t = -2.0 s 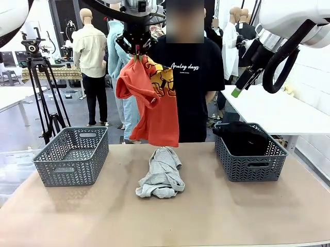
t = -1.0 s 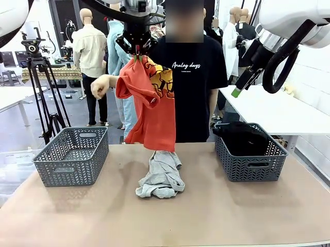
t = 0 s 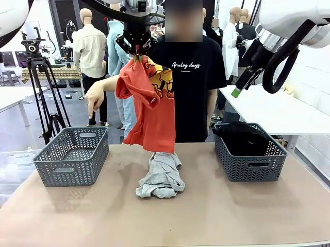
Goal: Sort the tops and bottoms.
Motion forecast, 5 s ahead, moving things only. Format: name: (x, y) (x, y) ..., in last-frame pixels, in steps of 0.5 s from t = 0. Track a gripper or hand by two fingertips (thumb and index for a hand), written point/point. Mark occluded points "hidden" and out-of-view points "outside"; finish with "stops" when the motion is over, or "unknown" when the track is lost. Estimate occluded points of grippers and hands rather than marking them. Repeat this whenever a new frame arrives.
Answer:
orange printed sweatshirt: (147, 104) (140, 94) (101, 73) (78, 64) (77, 78) (74, 98) (71, 117) (62, 121) (57, 135) (62, 140) (64, 141)
hand on the left: (95, 110)/(90, 118) (91, 109)/(85, 117) (89, 107)/(83, 116) (93, 108)/(88, 116) outside outside outside outside outside outside outside
robot's left gripper: (139, 63)/(137, 63) (137, 61)/(134, 61) (81, 16)/(78, 16) (61, 21)/(58, 20) (65, 27)/(62, 26) (55, 68)/(52, 67) (52, 80)/(49, 80) (45, 83)/(42, 82) (41, 104)/(39, 104) (69, 122)/(66, 122) (69, 122)/(67, 123)

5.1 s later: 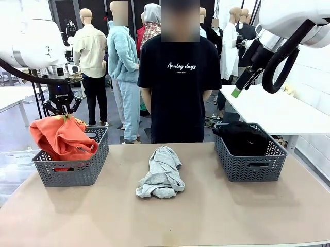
orange printed sweatshirt: (64, 141) (70, 143) (72, 146) stops
robot's left gripper: (70, 122)/(67, 123) (80, 126)/(78, 126) (83, 143)/(81, 143) (84, 145)/(82, 145) (87, 141)/(76, 142) (90, 138)/(71, 140) (91, 138)/(71, 140) (91, 138)/(71, 140) (91, 138)/(71, 140) (102, 118)/(82, 118) (108, 120)/(88, 119)

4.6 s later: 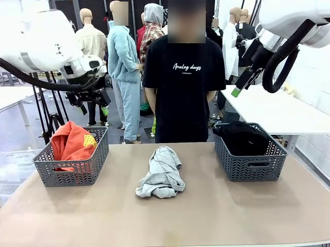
robot's left gripper: (105, 115)/(85, 115) (108, 121)/(88, 120) (125, 124)/(108, 120) (118, 110)/(104, 103) (111, 111)/(98, 105) stops
robot's right gripper: (245, 89)/(234, 96) (245, 89)/(234, 96) (245, 89)/(234, 96) (245, 89)/(234, 96) (245, 89)/(234, 96) (245, 89)/(234, 96) (240, 90)/(229, 97) (198, 121)/(185, 130) (193, 127)/(179, 137) (190, 132)/(172, 139) (182, 148)/(162, 152)

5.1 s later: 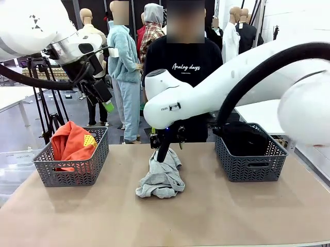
light gray garment: (162, 175) (162, 175) (162, 175) (162, 175) (162, 175) (162, 176) (162, 177) (164, 171) (175, 147) (175, 135) (178, 132)
robot's right gripper: (180, 149)/(160, 153) (175, 151)/(156, 155) (175, 151)/(156, 155) (172, 157)/(153, 158) (171, 161)/(154, 162) (168, 164)/(160, 164) (165, 164)/(163, 164) (165, 161)/(162, 161) (177, 123)/(175, 122) (175, 110)/(173, 110) (177, 108)/(175, 108)

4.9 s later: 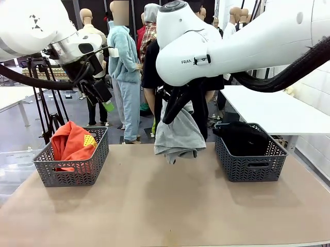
light gray garment: (178, 132) (178, 133) (178, 133) (178, 133) (178, 133) (178, 133) (178, 133) (168, 123) (153, 109) (147, 108) (125, 107)
hand on the left: outside outside (148, 135)/(143, 138) (108, 106)/(102, 111) (82, 103)/(76, 113) (83, 102)/(77, 112) (84, 100)/(79, 110) (86, 98)/(81, 109) stops
robot's left gripper: (110, 110)/(97, 103) (110, 110)/(97, 103) (110, 110)/(97, 103) (110, 110)/(97, 103) (110, 110)/(97, 103) (110, 110)/(97, 103) (110, 110)/(97, 103) (109, 108)/(95, 102) (69, 100)/(54, 94) (42, 100)/(26, 94) (43, 101)/(27, 94)
robot's right gripper: (177, 107)/(175, 107) (177, 109)/(174, 109) (177, 109)/(174, 109) (177, 109)/(174, 109) (177, 109)/(174, 109) (177, 109)/(174, 109) (177, 109)/(174, 109) (174, 107)/(171, 106) (152, 86)/(149, 86) (152, 87)/(149, 86) (122, 84)/(120, 83)

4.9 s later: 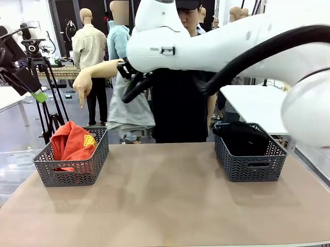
light gray garment: (129, 107) (108, 108) (105, 107) (94, 119) (80, 134) (79, 141) (79, 148) (80, 153) stops
robot's right gripper: (130, 85)/(128, 84) (104, 91)/(102, 90) (107, 87)/(105, 86) (87, 97)/(84, 96) (78, 117)/(76, 117) (78, 133)/(75, 132) (77, 138)/(73, 137) (90, 128)/(76, 125) (93, 120)/(73, 116) stops

